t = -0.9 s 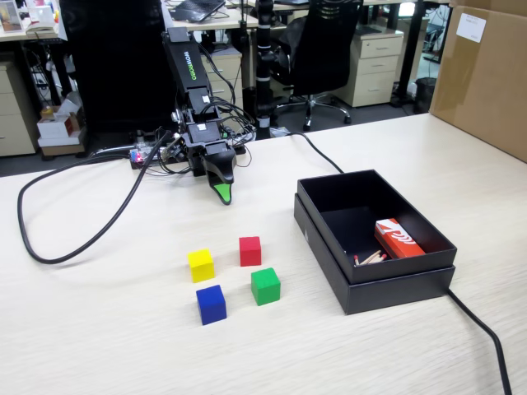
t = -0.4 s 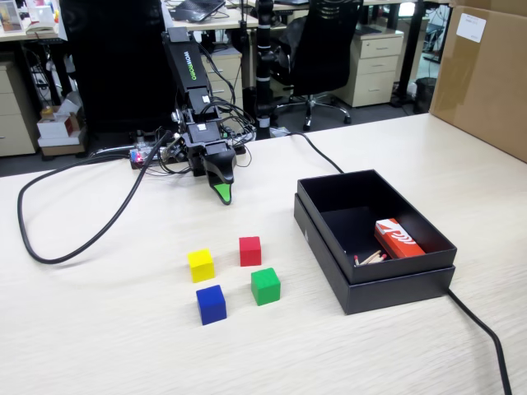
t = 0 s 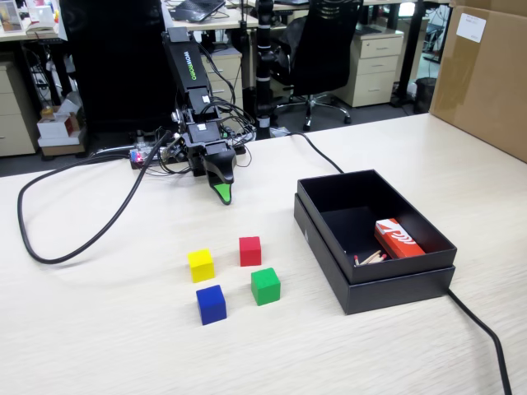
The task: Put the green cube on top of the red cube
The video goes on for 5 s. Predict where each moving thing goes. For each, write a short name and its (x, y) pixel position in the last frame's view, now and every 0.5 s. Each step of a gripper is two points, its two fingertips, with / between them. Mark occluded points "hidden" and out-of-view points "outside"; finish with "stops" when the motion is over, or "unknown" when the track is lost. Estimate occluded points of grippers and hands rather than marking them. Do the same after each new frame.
black robot gripper: (227, 203)/(230, 182) (227, 203)/(230, 182) (227, 203)/(230, 182) (227, 203)/(230, 182) (226, 197)/(232, 188) (240, 222)/(251, 217) (254, 248)/(269, 245) (258, 270)/(273, 274) (258, 280)/(275, 288) (257, 282)/(271, 291) (256, 283)/(267, 291)

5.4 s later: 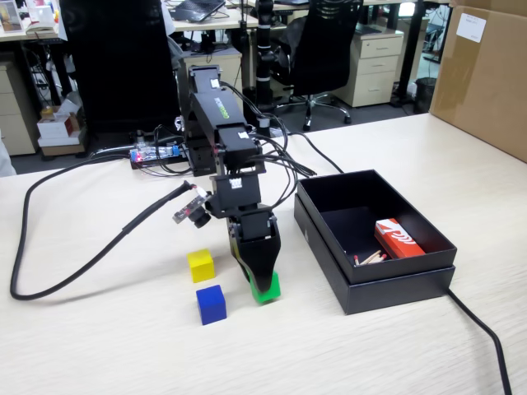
green cube: (264, 285) (255, 245) (250, 220) (250, 222) (249, 231) stops
black robot gripper: (255, 283)/(263, 291) (248, 244)/(252, 251) (243, 221)/(245, 226) (244, 223)/(246, 229) (243, 231)/(245, 238) (244, 231)/(248, 239) (242, 222)/(249, 230) (232, 198)/(239, 204) (220, 182)/(225, 182) (218, 199)/(225, 185) (219, 204)/(226, 186)

